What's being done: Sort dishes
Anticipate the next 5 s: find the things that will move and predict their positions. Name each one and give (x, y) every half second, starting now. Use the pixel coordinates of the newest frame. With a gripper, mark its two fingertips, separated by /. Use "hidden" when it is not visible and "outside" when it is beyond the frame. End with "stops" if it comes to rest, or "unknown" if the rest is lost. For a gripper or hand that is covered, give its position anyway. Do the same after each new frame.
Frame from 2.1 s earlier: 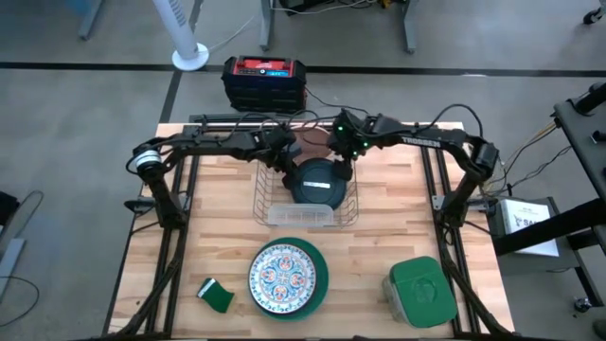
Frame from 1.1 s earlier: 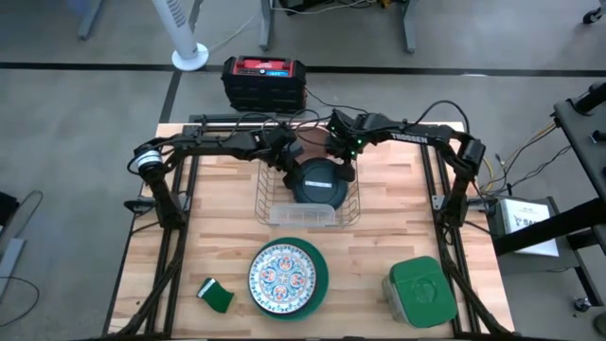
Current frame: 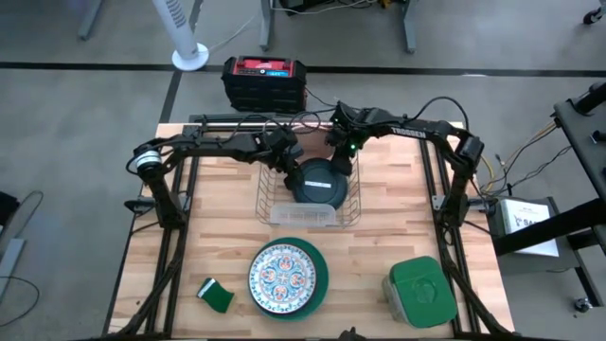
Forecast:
robot's left gripper: (296, 167)/(301, 177) (300, 161)/(305, 172) (300, 160)/(305, 171) (300, 164)/(306, 175) (306, 156)/(311, 166) (308, 164)/(312, 175) (294, 173)/(296, 183) (295, 183)/(297, 192) (298, 181)/(300, 191) (298, 179)/(301, 188) (298, 174)/(301, 184)
robot's right gripper: (329, 173)/(330, 164) (329, 170)/(329, 164) (335, 162)/(338, 155) (333, 167)/(337, 155) (335, 171)/(338, 158) (335, 174)/(336, 159) (335, 173)/(336, 159) (332, 180)/(334, 165) (330, 185)/(331, 173) (330, 176)/(332, 169) (329, 169)/(330, 161)

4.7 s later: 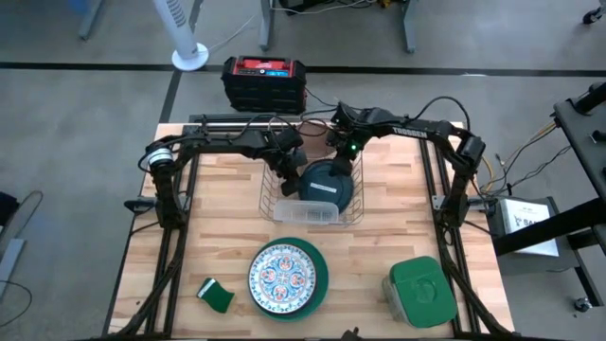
dark blue plate: (326, 187) (327, 179) (324, 178) (321, 180) (315, 181) (311, 181) (311, 181) (312, 180) (315, 179) (318, 178) (320, 176)
robot's left gripper: (298, 178)/(301, 188) (299, 172)/(301, 183) (298, 168)/(301, 178) (294, 170)/(297, 179) (294, 161)/(302, 170) (289, 155)/(299, 164) (286, 157)/(294, 168) (284, 173)/(289, 183) (287, 179)/(293, 188) stops
robot's right gripper: (330, 174)/(331, 167) (329, 167)/(331, 159) (336, 153)/(336, 147) (338, 155)/(338, 155) (342, 163)/(342, 162) (338, 159)/(338, 159) (330, 160)/(331, 158) (328, 165)/(332, 156) (328, 169)/(333, 157) stops

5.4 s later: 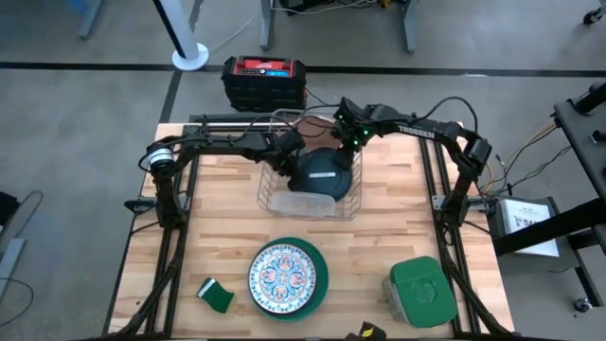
dark blue plate: (324, 174) (325, 174) (325, 174) (326, 174) (325, 171) (326, 169) (330, 164) (337, 152) (344, 141) (350, 123) (354, 120)
robot's left gripper: (295, 174)/(301, 184) (296, 174)/(302, 183) (296, 175)/(302, 184) (298, 171)/(304, 182) (298, 170)/(303, 181) (300, 170)/(305, 180) (299, 168)/(305, 178) (301, 169)/(306, 179) (301, 167)/(306, 177) (302, 153)/(305, 166) (302, 129)/(305, 141)
robot's right gripper: (337, 160)/(340, 154) (337, 161)/(343, 149) (336, 165)/(342, 153) (334, 166)/(337, 155) (329, 167)/(331, 161) (330, 162)/(331, 161) (333, 158)/(334, 157) (338, 151)/(338, 150) (346, 144)/(346, 143) (356, 132)/(356, 131) (356, 141)/(356, 139)

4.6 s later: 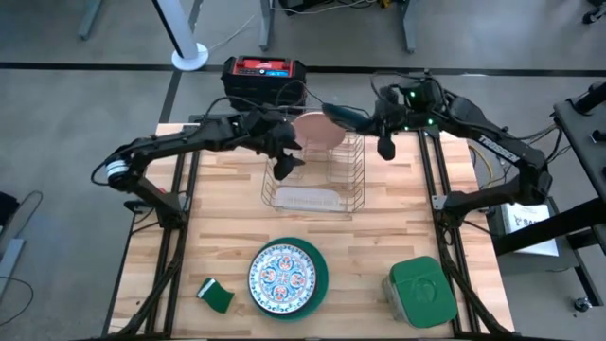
dark blue plate: (351, 118) (354, 120) (356, 130) (351, 132) (346, 135) (344, 137) (346, 139) (340, 118) (334, 98) (336, 101) (346, 116)
robot's left gripper: (302, 150)/(304, 163) (304, 124)/(305, 135) (306, 114)/(305, 122) (307, 117)/(306, 126) (320, 125)/(319, 133) (329, 122)/(328, 127) (329, 120)/(329, 120) (329, 105)/(329, 105) (317, 78)/(317, 79) (321, 83)/(321, 83) (330, 94)/(330, 95)
robot's right gripper: (357, 131)/(357, 130) (356, 142)/(356, 141) (359, 151)/(358, 151) (354, 154)/(354, 154) (353, 154)/(353, 154) (349, 156)/(349, 156) (349, 157)/(348, 155) (354, 152)/(358, 143) (365, 144)/(377, 131) (380, 136)/(389, 120) (364, 125)/(371, 109)

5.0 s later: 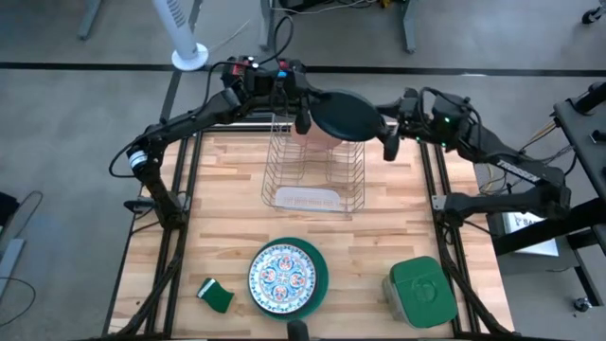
dark blue plate: (346, 116) (339, 117) (333, 119) (327, 124) (324, 128) (323, 131) (322, 134) stops
robot's left gripper: (330, 94)/(330, 95) (323, 97)/(324, 101) (305, 92)/(309, 106) (278, 91)/(283, 106) (257, 82)/(265, 96) stops
robot's right gripper: (364, 125)/(371, 109) (357, 106)/(358, 105) (352, 103)/(352, 103) (343, 107)/(343, 107) (336, 111)/(336, 111) (334, 113)/(334, 113) (333, 115)/(333, 115) (332, 119)/(332, 118) (330, 122)/(331, 122) stops

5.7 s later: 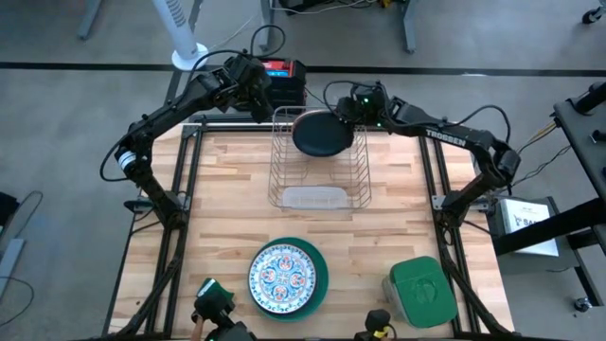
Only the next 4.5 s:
dark blue plate: (323, 134) (333, 129) (343, 125) (344, 124) (344, 126) (344, 129) (341, 131) (338, 132) (337, 134) (338, 138)
robot's left gripper: (255, 83)/(263, 97) (266, 95)/(271, 109) (260, 101)/(265, 115) (260, 113)/(264, 127) (263, 116)/(264, 129) (255, 99)/(257, 111) stops
robot's right gripper: (332, 113)/(332, 113) (358, 91)/(358, 91) (363, 95)/(364, 95) (355, 111)/(356, 111) (353, 110)/(353, 109) (357, 108)/(357, 108) (353, 117)/(353, 117) (351, 112)/(351, 112) (346, 119)/(346, 119) (344, 122)/(345, 119)

